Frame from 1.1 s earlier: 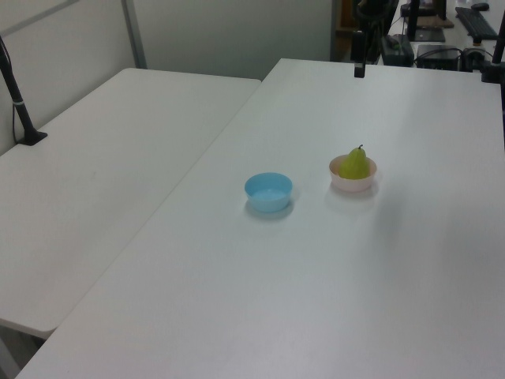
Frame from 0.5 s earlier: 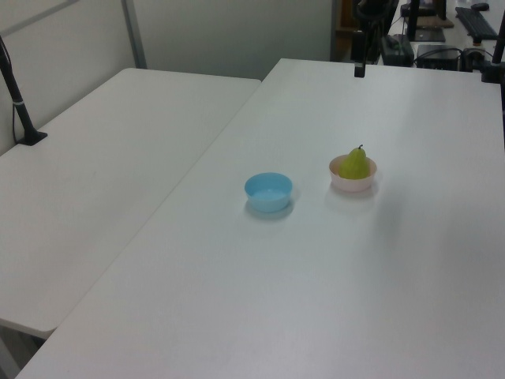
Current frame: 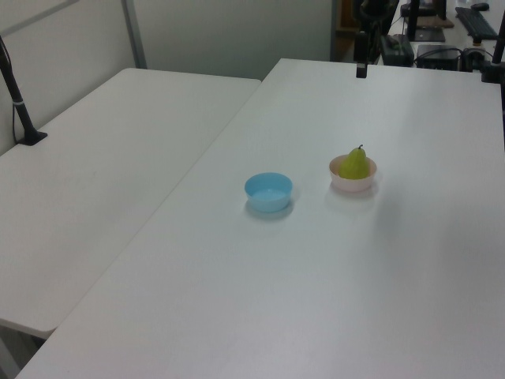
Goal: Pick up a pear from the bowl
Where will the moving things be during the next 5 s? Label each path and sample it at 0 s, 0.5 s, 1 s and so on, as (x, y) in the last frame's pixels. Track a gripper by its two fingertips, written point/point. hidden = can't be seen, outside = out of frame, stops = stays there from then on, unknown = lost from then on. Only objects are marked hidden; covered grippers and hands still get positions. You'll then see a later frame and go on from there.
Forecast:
green pear: (354, 167) (354, 167) (354, 167) (354, 167) (355, 162) (358, 137) (361, 86) (362, 79) (346, 116) (344, 130) (343, 133)
gripper: (370, 62)/(361, 78) (364, 97)/(361, 114) (360, 138)/(359, 157) (354, 161)/(354, 178) (353, 161)/(354, 177) (358, 132)/(358, 148) (363, 81)/(361, 95) (365, 75)/(360, 89) (351, 112)/(345, 125) (347, 125)/(341, 138) (346, 121)/(339, 138)

